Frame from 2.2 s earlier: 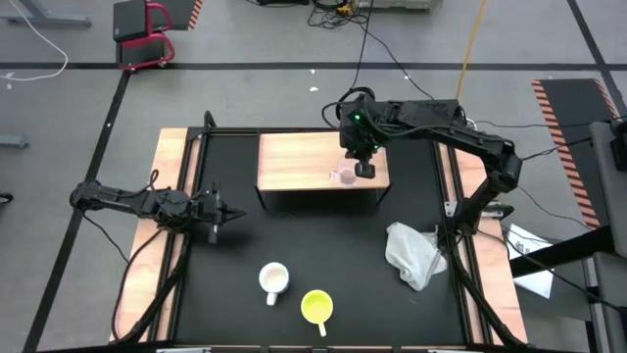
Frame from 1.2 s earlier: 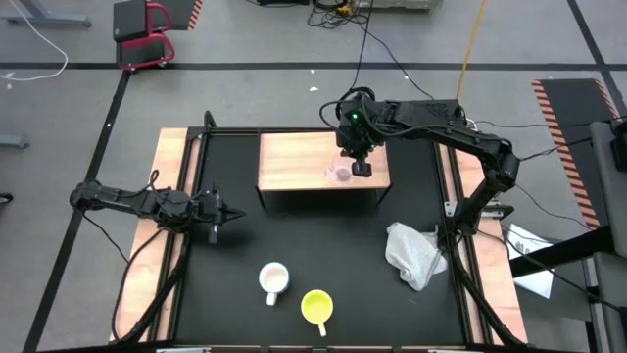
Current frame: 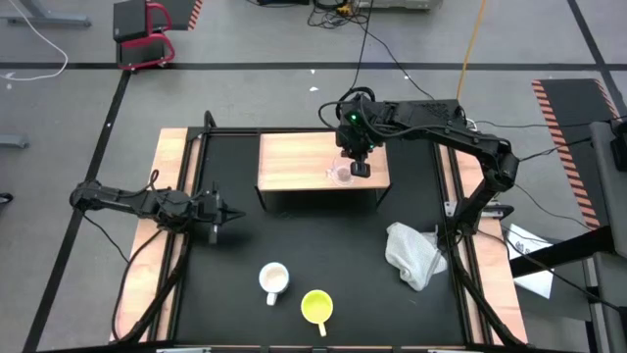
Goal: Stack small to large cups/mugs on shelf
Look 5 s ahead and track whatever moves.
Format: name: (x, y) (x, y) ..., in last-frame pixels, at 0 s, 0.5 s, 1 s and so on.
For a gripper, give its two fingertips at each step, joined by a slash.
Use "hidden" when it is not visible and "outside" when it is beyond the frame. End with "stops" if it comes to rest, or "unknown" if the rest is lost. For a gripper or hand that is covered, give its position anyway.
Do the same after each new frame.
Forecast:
right gripper: (341, 155)/(341, 157) (340, 152)/(340, 158) (339, 150)/(339, 159) (343, 146)/(343, 157) (349, 141)/(349, 152) (360, 146)/(361, 154) (378, 159)/(379, 161) (392, 175)/(393, 177) (396, 181)/(397, 183) (401, 187)/(402, 189) (403, 194)/(404, 196)

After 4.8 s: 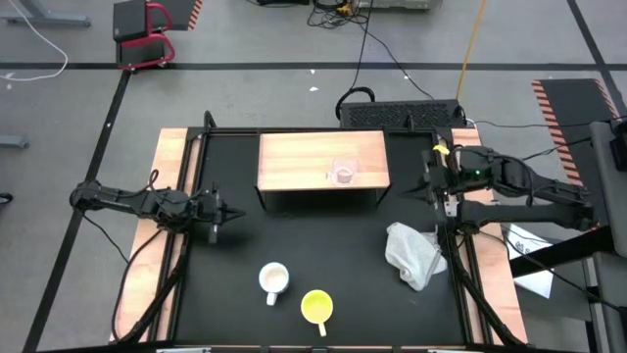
left gripper: (246, 214)/(246, 212) (246, 214)/(246, 212) (246, 214)/(246, 212) (246, 214)/(246, 212) (246, 214)/(246, 212) (246, 214)/(246, 212) (246, 214)/(246, 212) (246, 214)/(246, 212) (245, 207)/(245, 205) (247, 201)/(247, 199) (255, 199)/(255, 197)
right gripper: (404, 191)/(405, 193) (402, 197)/(402, 199) (399, 201)/(399, 203) (399, 205)/(399, 207) (396, 217)/(397, 219) (394, 219)/(395, 221) (393, 219)/(394, 221) stops

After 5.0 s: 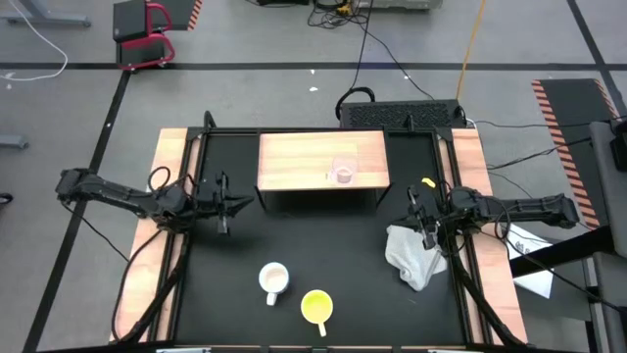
left gripper: (255, 199)/(255, 197) (269, 184)/(269, 182) (286, 175)/(286, 173) (307, 174)/(307, 172) (313, 172)/(313, 170) (313, 161)/(313, 159) (329, 154)/(329, 152) (348, 150)/(348, 148) (357, 147)/(357, 145) (363, 144)/(363, 142) (370, 141)/(370, 139)

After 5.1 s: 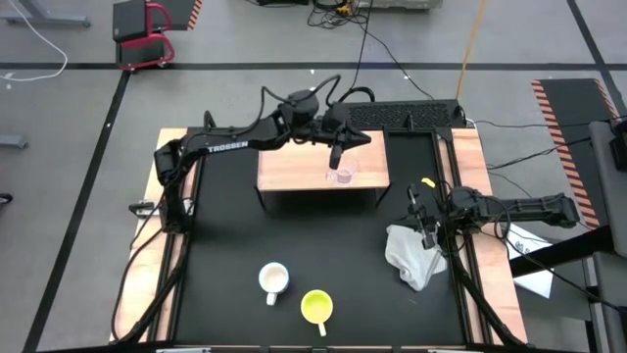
left gripper: (371, 140)/(371, 138) (364, 146)/(365, 144) (357, 150)/(358, 148) (351, 151)/(352, 149) (346, 163)/(347, 161) (345, 169)/(346, 167) (341, 171)/(342, 169) (342, 172)/(343, 170) (342, 174)/(344, 169) stops

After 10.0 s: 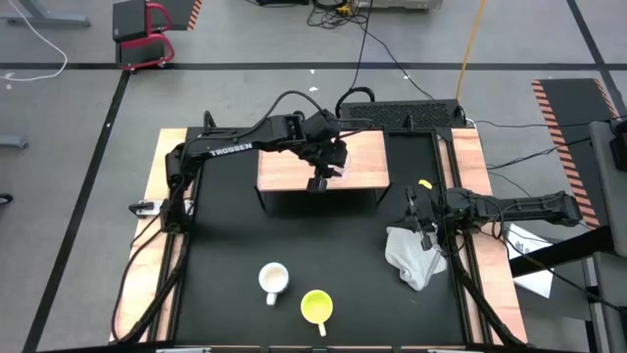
clear pink mug: (338, 168) (338, 168) (338, 168) (338, 168) (338, 168) (338, 167) (337, 163) (329, 158) (321, 154) (315, 148) (311, 143)
left gripper: (342, 176)/(344, 168) (342, 176)/(344, 168) (342, 176)/(344, 168) (342, 176)/(344, 168) (341, 176)/(343, 168) (342, 173)/(343, 170) (340, 171)/(341, 169) (333, 166)/(334, 164) (326, 162)/(328, 160) (321, 158)/(323, 156) (318, 154)/(320, 152)

